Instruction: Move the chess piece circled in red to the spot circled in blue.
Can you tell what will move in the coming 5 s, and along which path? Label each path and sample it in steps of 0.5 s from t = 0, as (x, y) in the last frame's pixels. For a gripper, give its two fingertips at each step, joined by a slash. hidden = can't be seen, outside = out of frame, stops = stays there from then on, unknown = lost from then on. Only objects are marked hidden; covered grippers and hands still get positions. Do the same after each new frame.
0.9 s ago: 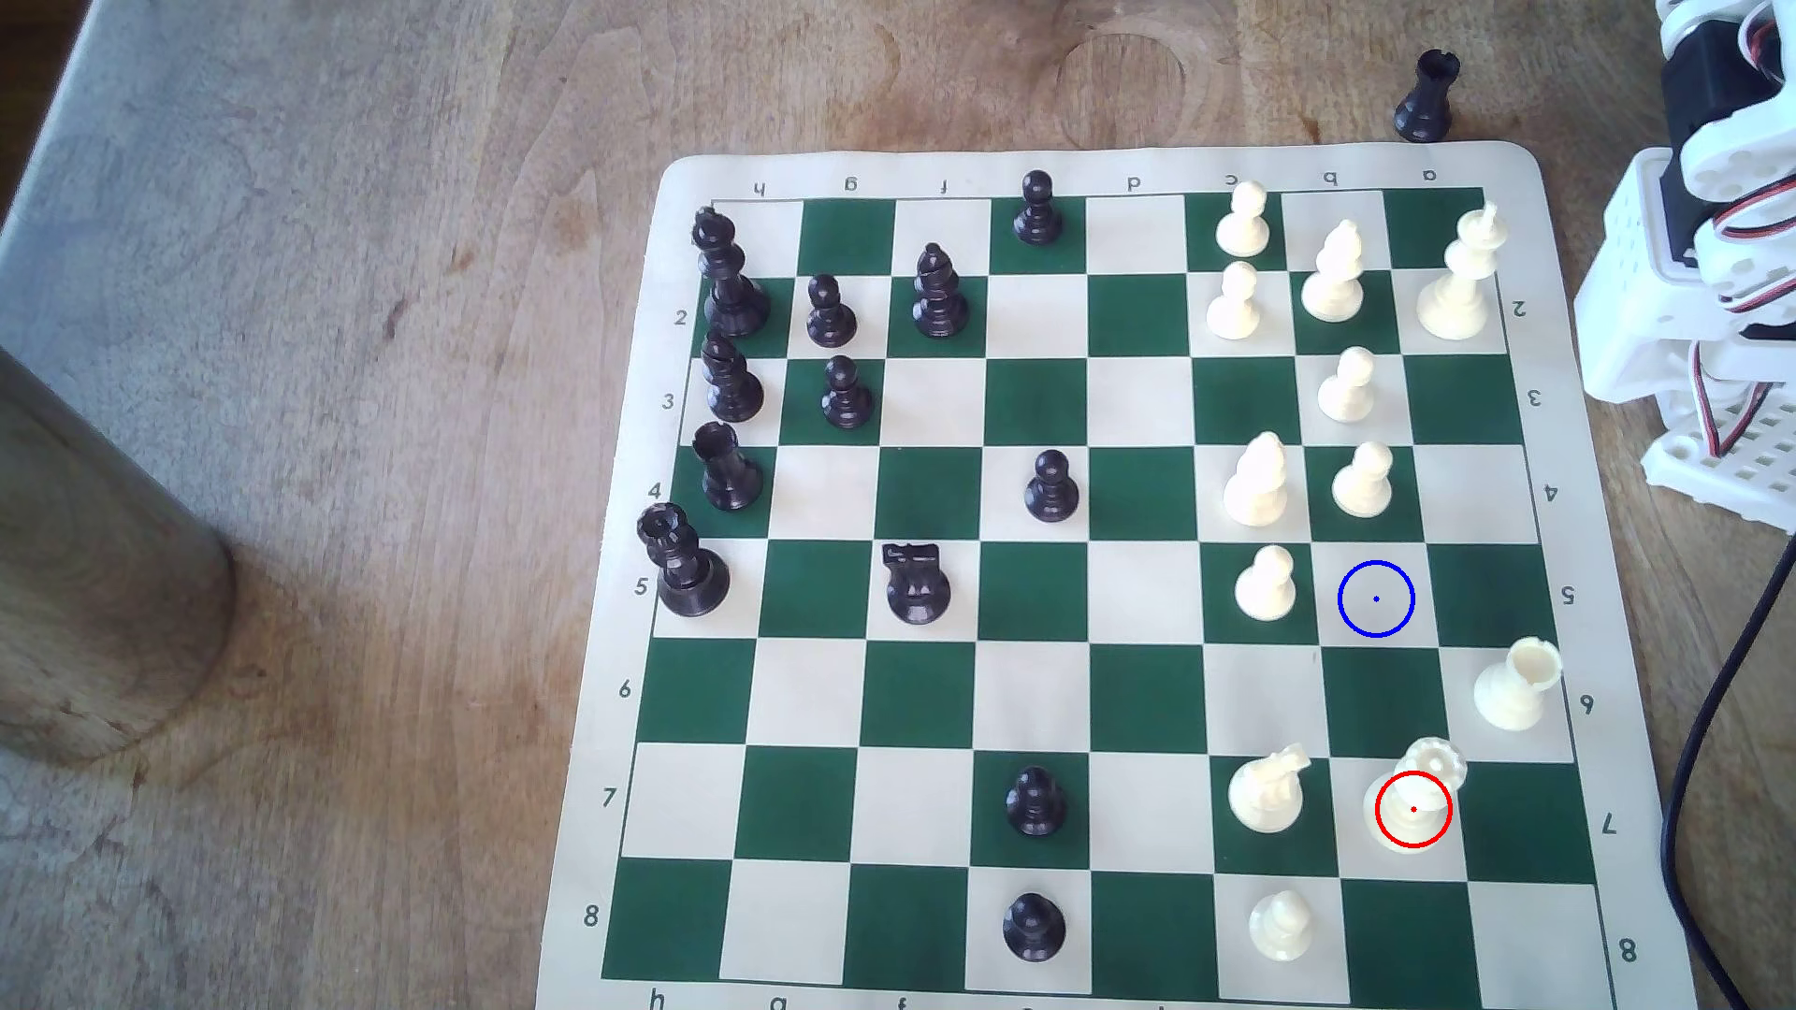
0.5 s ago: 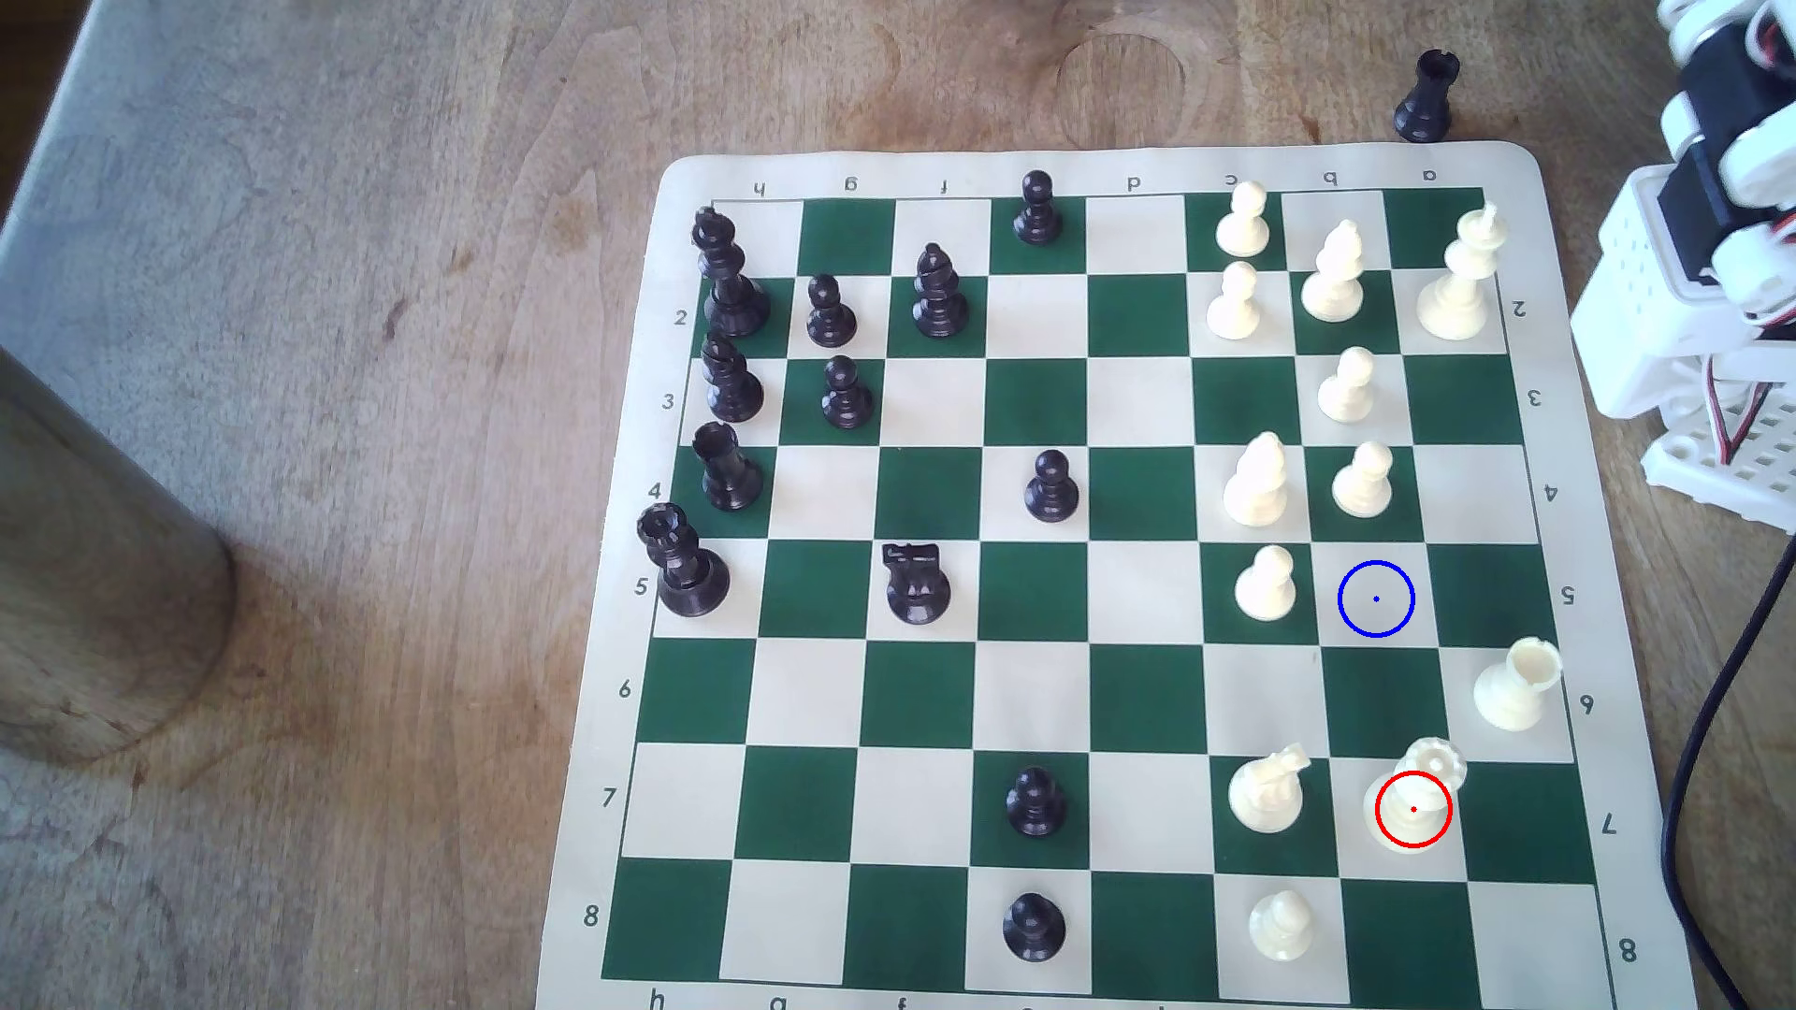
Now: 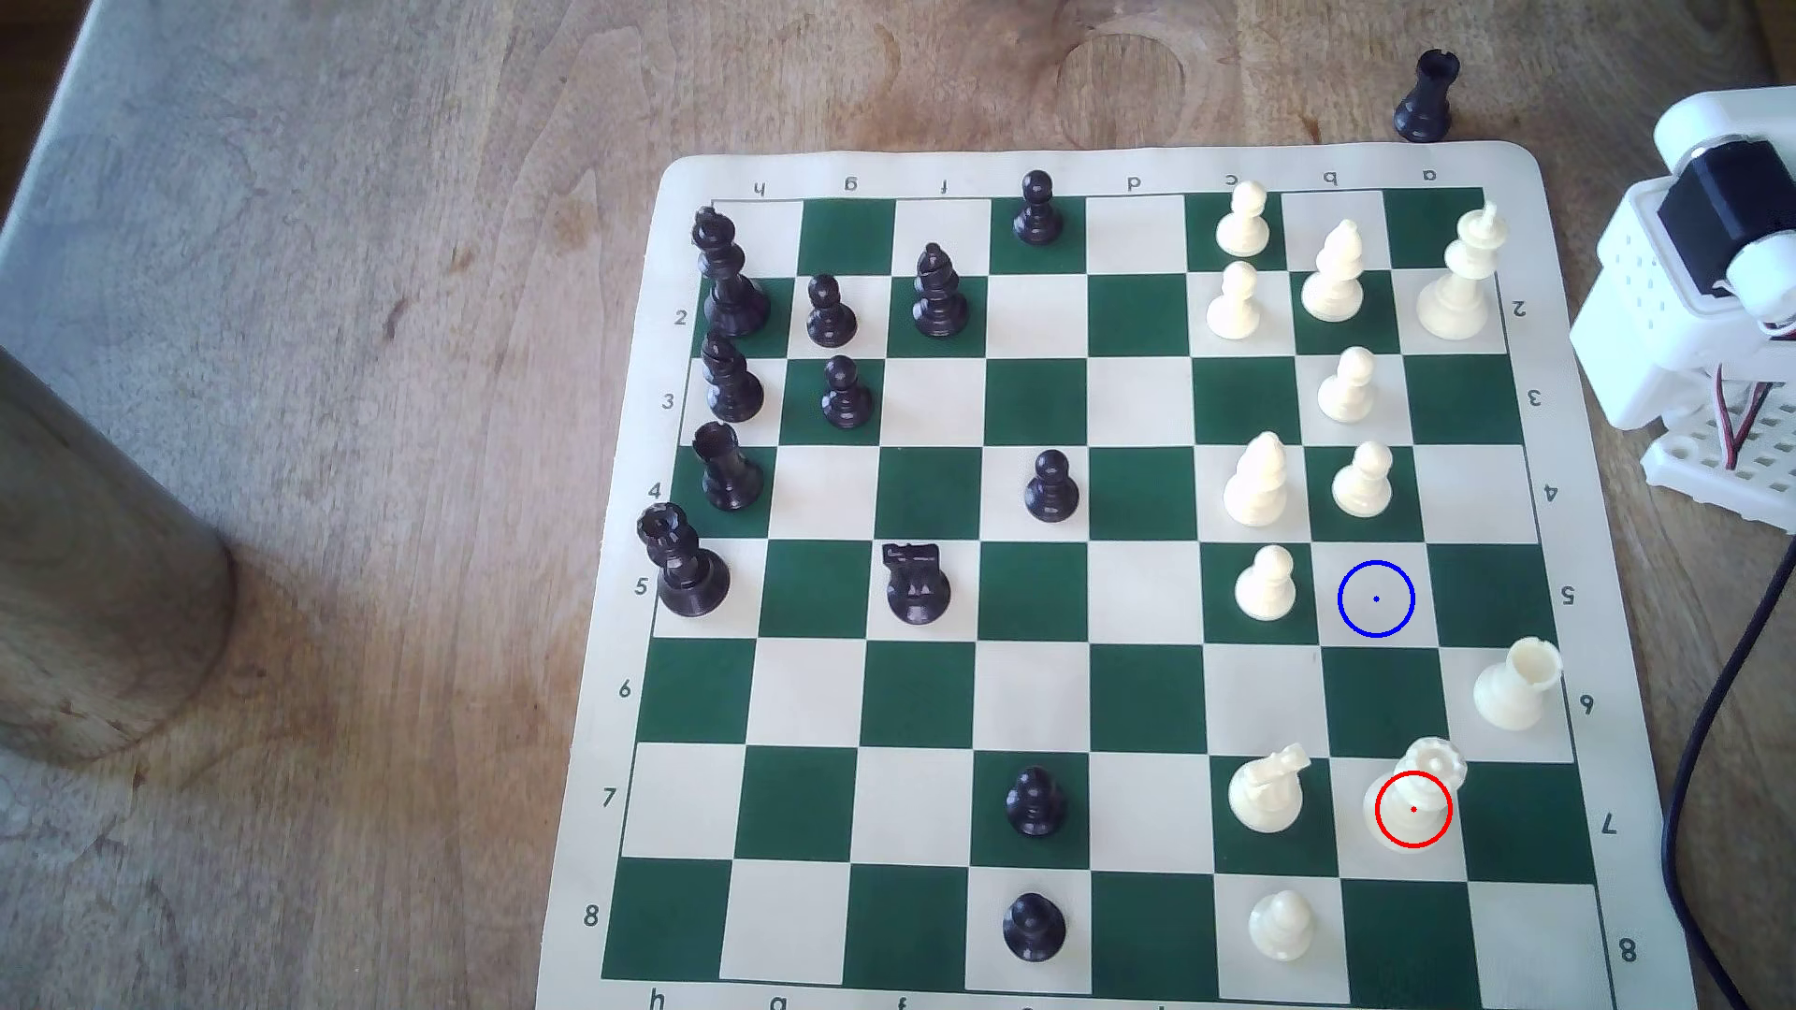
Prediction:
white chess queen: (1414, 791) (1414, 791) (1414, 791) (1414, 791) (1414, 791) (1414, 791) (1414, 791) (1398, 779) (1375, 714) (1380, 597) (1378, 539)
gripper: outside (1483, 188)/(1500, 206) (1488, 525)/(1569, 586) (1463, 673)/(1540, 733) (1455, 740)/(1527, 799) (1403, 755)/(1465, 812) (1387, 770)/(1439, 820) (1394, 780)/(1418, 803) (1397, 653)/(1422, 678) (1405, 496)/(1425, 520) (1358, 510)/(1374, 533)

